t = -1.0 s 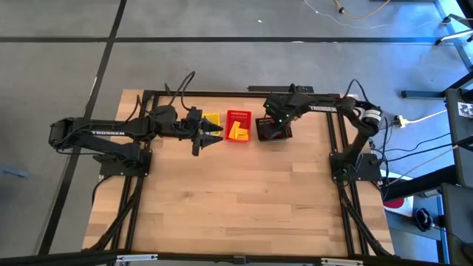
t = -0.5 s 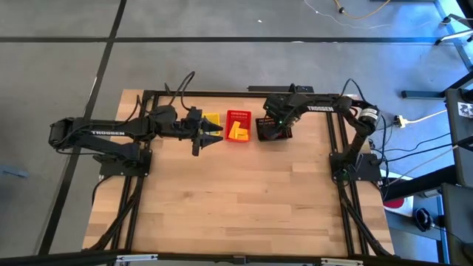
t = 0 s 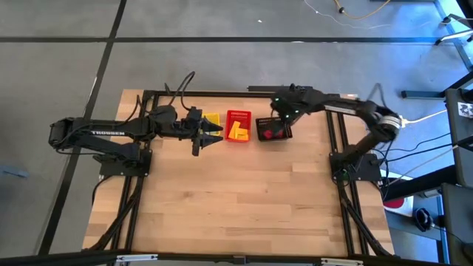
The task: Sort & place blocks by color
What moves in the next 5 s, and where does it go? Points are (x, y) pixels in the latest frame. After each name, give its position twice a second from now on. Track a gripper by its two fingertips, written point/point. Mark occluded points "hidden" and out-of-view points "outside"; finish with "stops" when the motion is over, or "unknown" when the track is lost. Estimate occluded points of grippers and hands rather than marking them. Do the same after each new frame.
robot's left gripper: (223, 129)/(223, 138) (221, 127)/(221, 136) (216, 132)/(216, 135) (197, 135)/(197, 135) (179, 140)/(179, 140) (185, 149)/(185, 149) stops
robot's right gripper: (271, 130)/(281, 122) (257, 132)/(258, 119) (255, 133)/(255, 118) (255, 133)/(255, 118) (254, 132)/(255, 119) (255, 133)/(256, 120) (256, 136)/(258, 124) (281, 150)/(281, 150) (297, 155)/(297, 154) (302, 160)/(302, 160) (299, 159)/(298, 158)

